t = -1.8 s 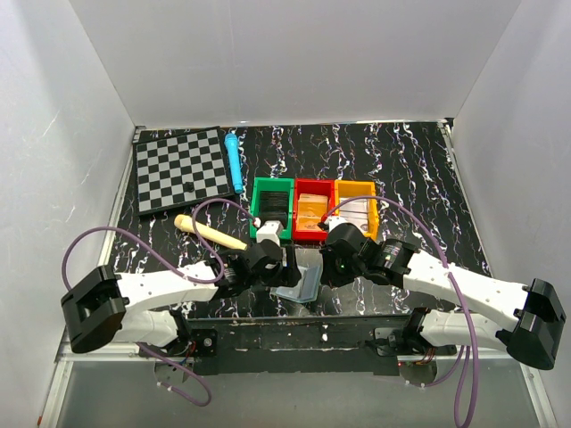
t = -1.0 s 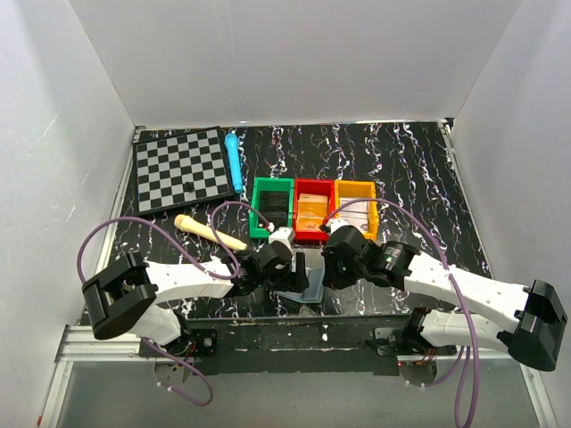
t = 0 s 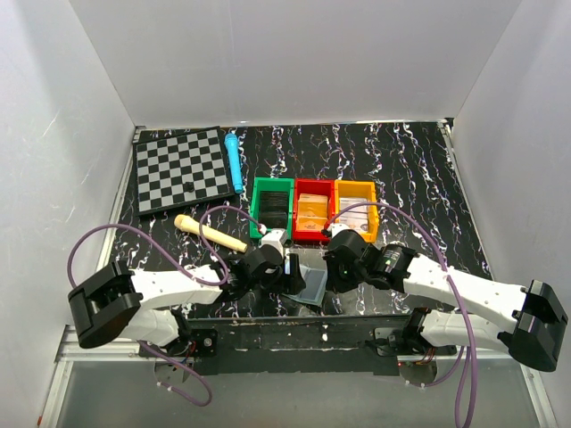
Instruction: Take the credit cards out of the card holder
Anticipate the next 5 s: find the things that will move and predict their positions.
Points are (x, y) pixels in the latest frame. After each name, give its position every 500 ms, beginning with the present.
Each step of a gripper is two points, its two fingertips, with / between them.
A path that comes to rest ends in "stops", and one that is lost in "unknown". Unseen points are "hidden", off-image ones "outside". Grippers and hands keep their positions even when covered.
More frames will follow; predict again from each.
robot's left gripper: (284, 281)/(304, 284) (288, 283)/(308, 286) (297, 285)/(316, 289) (282, 278)/(303, 281) (282, 284)/(304, 287) (293, 285)/(312, 290) (305, 286)/(322, 293) (313, 291)/(328, 299) (320, 293)/(333, 303) (304, 278)/(319, 288) (284, 288)/(305, 294)
robot's right gripper: (328, 287)/(328, 287) (328, 287)/(328, 287) (328, 287)/(328, 287) (328, 287)/(328, 287) (328, 287)/(328, 287) (327, 286)/(327, 286) (327, 287)/(327, 287) (329, 290)/(342, 286) (332, 275)/(348, 275) (326, 281)/(341, 280) (325, 283)/(339, 282)

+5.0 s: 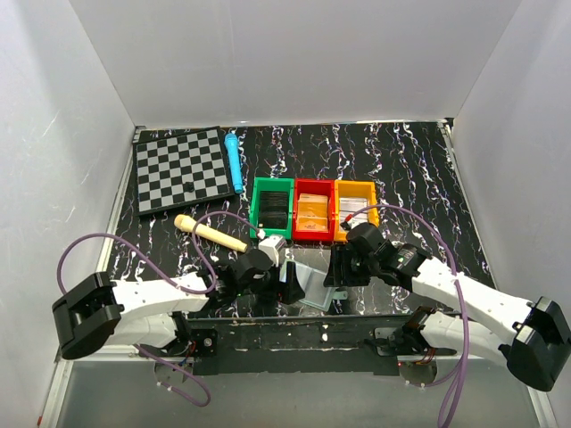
robot's left gripper: (283, 288)/(304, 294) (284, 285)/(306, 291) (289, 287)/(311, 293) (301, 290)/(321, 298) (303, 287)/(321, 295) (300, 280)/(318, 288) (296, 283)/(315, 290) (293, 286)/(315, 292) (287, 286)/(311, 291) (292, 288)/(315, 293) (299, 289)/(320, 295)
robot's right gripper: (325, 283)/(339, 282) (325, 284)/(340, 284) (325, 285)/(340, 284) (326, 288)/(340, 287) (327, 288)/(344, 288) (340, 292)/(358, 293) (346, 296)/(352, 296) (348, 296)/(348, 296) stops

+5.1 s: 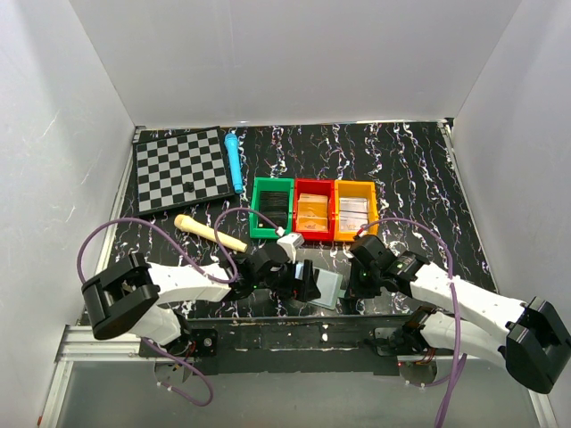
black credit card: (309, 282) (305, 281) (303, 281) (303, 281) (302, 281) (299, 282) stops
robot's left gripper: (298, 288)/(320, 295) (288, 274)/(310, 278) (268, 279)/(289, 279) (275, 283)/(295, 283) (277, 286)/(295, 286) (266, 278)/(285, 277) (273, 273)/(287, 275) (273, 280)/(279, 280) (275, 283)/(279, 283) (277, 284)/(280, 284) (277, 275)/(280, 275)
robot's right gripper: (347, 296)/(347, 296) (345, 281)/(353, 282) (326, 288)/(336, 289) (332, 285)/(344, 287) (329, 278)/(337, 279) (332, 260)/(342, 261) (308, 266)/(312, 266) (302, 273)/(309, 274) (299, 275)/(306, 276) stops

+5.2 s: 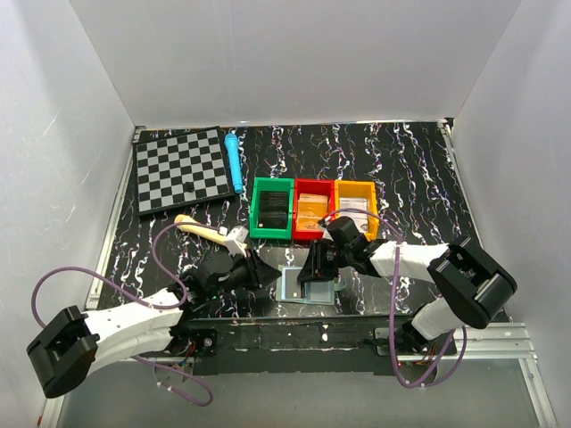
robot's left gripper: (277, 272)/(281, 272) (285, 280)/(288, 280) (285, 286)/(288, 286) stops

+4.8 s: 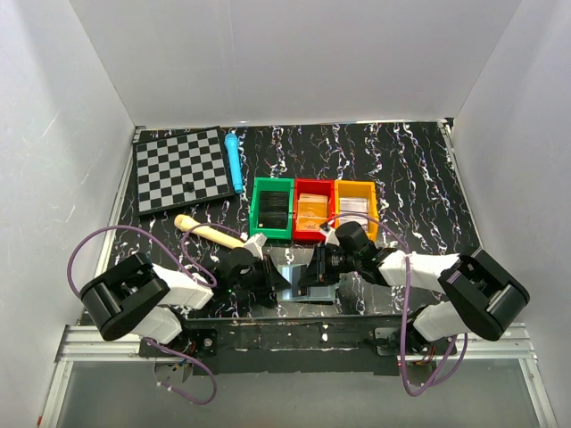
black credit card: (301, 281) (300, 281) (300, 281) (304, 278) (307, 277) (309, 278) (310, 280) (316, 279) (318, 271) (316, 272) (305, 290)
robot's left gripper: (288, 284)/(290, 284) (288, 284)/(290, 284) (289, 284)/(290, 284) (289, 284)/(290, 284) (289, 284)/(290, 284) (289, 284)/(290, 284) (289, 284)/(290, 284) (288, 285)/(289, 284) (283, 268)/(295, 268) (278, 250)/(288, 263) (293, 272)/(295, 286)
robot's right gripper: (298, 283)/(300, 283) (296, 283)/(299, 284) (296, 283)/(298, 284) (298, 281)/(299, 281) (300, 279)/(301, 279) (303, 282)/(305, 282) (307, 283)/(307, 283) (317, 283)/(317, 283) (330, 264)/(330, 264) (315, 285)/(315, 285) (307, 295)/(307, 295)

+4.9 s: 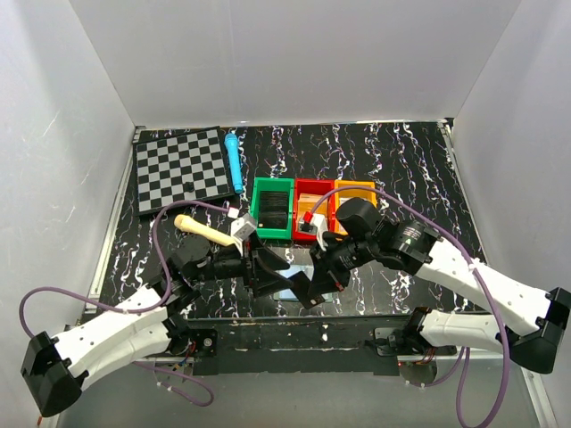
black credit card: (306, 290) (302, 291) (299, 290) (300, 285) (300, 266) (294, 204) (281, 202) (275, 204) (274, 210) (273, 215) (272, 216)
robot's left gripper: (290, 266)/(293, 282) (294, 282)/(294, 283) (288, 283)/(288, 285) (288, 280)/(288, 282) (271, 256)/(283, 268) (226, 251)/(248, 247) (217, 257)/(240, 252) (216, 258)/(240, 253) (218, 261)/(242, 256) stops
robot's right gripper: (308, 294)/(308, 294) (305, 294)/(305, 294) (305, 284)/(307, 280) (300, 281)/(301, 279) (307, 266)/(307, 266) (297, 201)/(297, 201) (279, 195)/(279, 195) (274, 206)/(274, 206) (271, 211)/(271, 211) stops

